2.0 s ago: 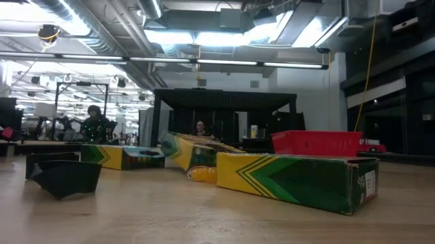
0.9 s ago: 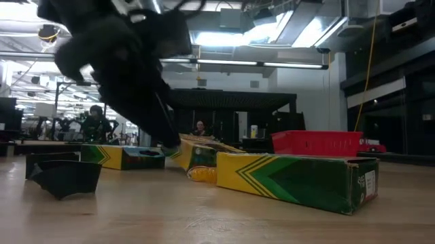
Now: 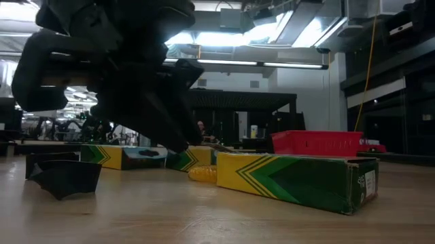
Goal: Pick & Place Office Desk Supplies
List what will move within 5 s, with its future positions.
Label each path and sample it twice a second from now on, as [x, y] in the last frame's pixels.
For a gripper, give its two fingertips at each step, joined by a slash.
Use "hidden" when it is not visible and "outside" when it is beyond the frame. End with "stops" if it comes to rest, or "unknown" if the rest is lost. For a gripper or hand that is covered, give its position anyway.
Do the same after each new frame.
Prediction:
yellow translucent ribbed tube: [211, 175] [211, 175] [209, 168] [207, 162] [107, 105] [3, 62] hidden hidden hidden hidden hidden
green and yellow crayon box with white label: [299, 180] [299, 180] [305, 181] [311, 182] stops
left gripper: [181, 152]/[200, 144] [192, 155]/[212, 146] [188, 154]/[204, 147] [184, 153]/[196, 149] [74, 89]/[88, 83] outside outside outside outside outside [151, 114]/[161, 110]

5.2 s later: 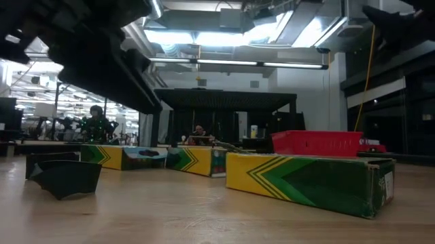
left gripper: [151, 114]/[161, 110] [175, 107]/[184, 102] [159, 77]/[164, 72] [127, 78]/[133, 72] [96, 80]/[102, 73] [82, 79]/[89, 72] stops
right gripper: [376, 53]/[363, 9] [338, 38]/[344, 19] [285, 55]/[283, 42] [283, 90]/[278, 80] [281, 125]/[273, 119] [286, 143]/[277, 136] [306, 158]/[299, 149] [311, 170]/[302, 165] [300, 166]/[294, 162] [295, 122]/[290, 118] [306, 103]/[300, 99]

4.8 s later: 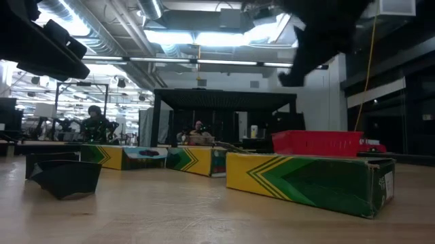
black plastic piece: [291, 79] [307, 116] [303, 126] [303, 131] hidden hidden hidden hidden hidden hidden hidden
black plastic piece: hidden hidden hidden hidden hidden hidden hidden hidden [235, 140] [277, 108] hidden
right gripper: [294, 81]/[288, 77] [309, 119]/[304, 115] [306, 127]/[298, 125] [295, 118]/[284, 114] [264, 91]/[252, 80] [247, 97]/[234, 85] [243, 128]/[230, 119] [242, 159]/[230, 154] [239, 145]/[231, 142] [281, 110]/[275, 106] [301, 105]/[294, 101]

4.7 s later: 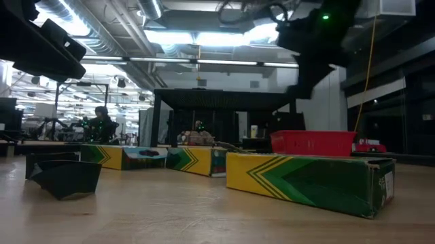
black plastic piece: hidden hidden hidden hidden hidden hidden hidden [256, 125] [279, 121] [299, 120] [292, 132]
right gripper: [302, 94]/[297, 91] [301, 113]/[293, 108] [299, 131]/[288, 126] [278, 124]/[263, 108] [286, 152]/[267, 141] [282, 168]/[267, 160] [279, 167]/[271, 163] [266, 133]/[259, 130] [284, 121]/[278, 118] [304, 120]/[298, 117] [297, 125]/[289, 123]

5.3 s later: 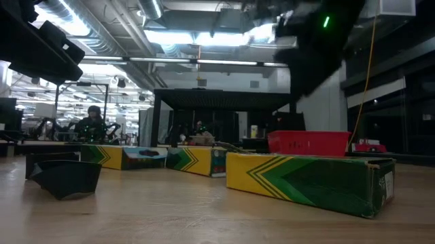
black plastic piece: [52, 165] [52, 165] [52, 165] [52, 165] [52, 165] [69, 154] [157, 97] [227, 59] [263, 67] [290, 96] [289, 118]
left gripper: [76, 81]/[83, 73] [76, 81]/[84, 73] [61, 79]/[68, 72] [58, 110]/[68, 104] [13, 149]/[50, 149] [41, 167]/[70, 157] [142, 105]/[157, 96] [220, 64]/[226, 56] [257, 72]/[263, 64] [285, 100]/[290, 93] [283, 122]/[289, 115]

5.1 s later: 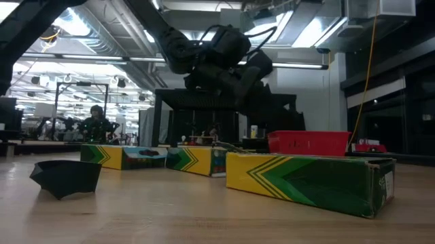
jagged curved black plastic piece: [67, 179] [67, 179] [67, 179] [67, 179] [67, 179] [67, 179] [67, 179] [56, 181] [135, 137] [253, 75] [271, 68]
left gripper: [283, 126]/[288, 119] [283, 122]/[292, 113] [277, 134]/[300, 126] [250, 76]/[288, 64] [186, 43]/[226, 33] [113, 79]/[151, 73] [67, 147]/[103, 142] [66, 181]/[96, 173] [139, 144]/[158, 136] [246, 82]/[253, 73] [264, 74]/[270, 65]

